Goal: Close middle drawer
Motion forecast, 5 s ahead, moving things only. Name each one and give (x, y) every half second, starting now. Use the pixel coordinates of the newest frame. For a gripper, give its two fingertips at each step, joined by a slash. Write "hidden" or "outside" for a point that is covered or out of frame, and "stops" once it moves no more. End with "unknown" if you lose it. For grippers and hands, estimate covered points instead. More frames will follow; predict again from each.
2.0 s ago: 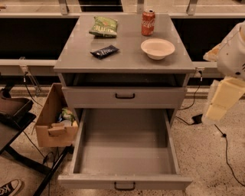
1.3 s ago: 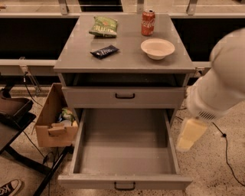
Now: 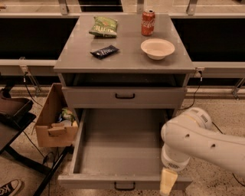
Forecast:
gray drawer with black handle: (125, 141) (125, 141) (125, 141) (125, 145) (125, 150) stops
robot gripper: (164, 194)/(163, 189) (162, 194)/(161, 193) (159, 194)/(158, 194) (166, 194)/(165, 194) (168, 194)/(167, 194) (168, 194)/(166, 194) (167, 194)/(166, 194) outside outside outside outside

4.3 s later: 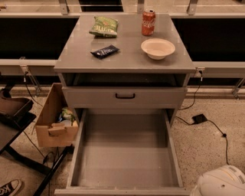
gray drawer with black handle: (125, 150) (125, 150) (125, 150) (125, 145) (125, 140) (125, 135) (125, 131) (125, 127) (125, 123) (125, 119) (125, 114)
robot gripper: outside outside outside outside outside outside (161, 187)/(162, 184) (160, 180)/(161, 177) (159, 173)/(160, 170) (158, 166)/(159, 162) (155, 157)/(156, 153)

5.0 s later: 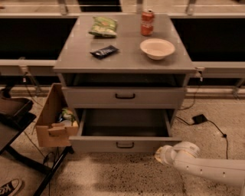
gray drawer with black handle: (125, 114) (125, 109) (125, 103) (125, 103) (125, 103) (125, 103) (125, 103) (125, 100) stops
robot gripper: (155, 157)/(156, 153) (153, 146)/(154, 142) (154, 136)/(155, 132) (153, 136)/(154, 132) (153, 135)/(154, 131) (153, 137)/(154, 131) (152, 144)/(154, 130) (153, 150)/(154, 126) (152, 147)/(154, 126) (154, 140)/(155, 129) (159, 138)/(160, 133)

